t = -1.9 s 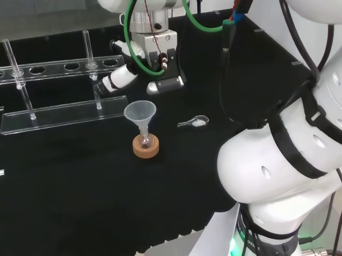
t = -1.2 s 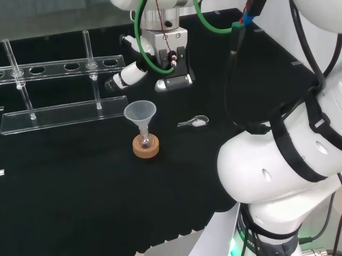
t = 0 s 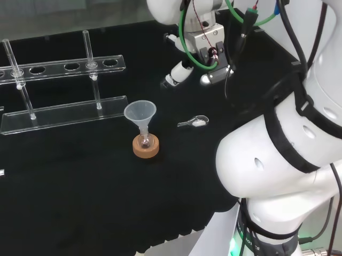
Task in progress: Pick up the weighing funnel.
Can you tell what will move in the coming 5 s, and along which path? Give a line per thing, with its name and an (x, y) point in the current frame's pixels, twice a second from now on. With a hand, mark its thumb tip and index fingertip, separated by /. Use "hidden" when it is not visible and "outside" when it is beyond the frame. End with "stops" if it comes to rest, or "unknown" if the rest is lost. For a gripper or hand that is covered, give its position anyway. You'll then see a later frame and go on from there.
robot hand: (164, 85)/(165, 38) (179, 97)/(177, 57) (193, 103)/(194, 70) (196, 119)/(196, 85) (198, 121)/(197, 90) (200, 123)/(195, 95) (197, 125)/(193, 101) (196, 126)/(194, 104) (197, 125)/(195, 106) (196, 125)/(196, 107) (194, 124)/(195, 107)

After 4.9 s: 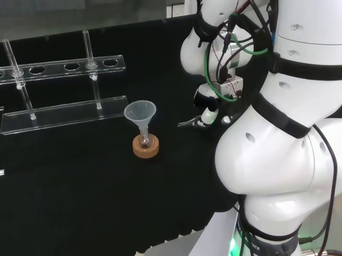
small glass weighing funnel: (194, 121) (194, 121) (193, 121) (192, 120) (190, 119) (189, 119) (190, 118) (190, 116) (189, 112) (189, 106) (190, 99)
robot hand: (194, 124)/(196, 107) (193, 125)/(194, 108) (195, 126)/(196, 111) (194, 126)/(195, 111) (192, 125)/(194, 111) (191, 124)/(193, 111) (191, 123)/(195, 111) (192, 121)/(196, 109) (192, 117)/(196, 106) (192, 111)/(197, 100) (193, 105)/(198, 93)

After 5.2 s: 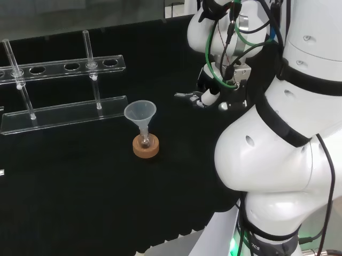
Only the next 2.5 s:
small glass weighing funnel: (190, 97) (190, 89) (189, 79) (187, 70) (186, 68) (184, 64)
robot hand: (193, 102)/(198, 90) (193, 95)/(199, 83) (192, 86)/(198, 73) (190, 77)/(196, 64) (189, 75)/(194, 61) (188, 72)/(192, 58)

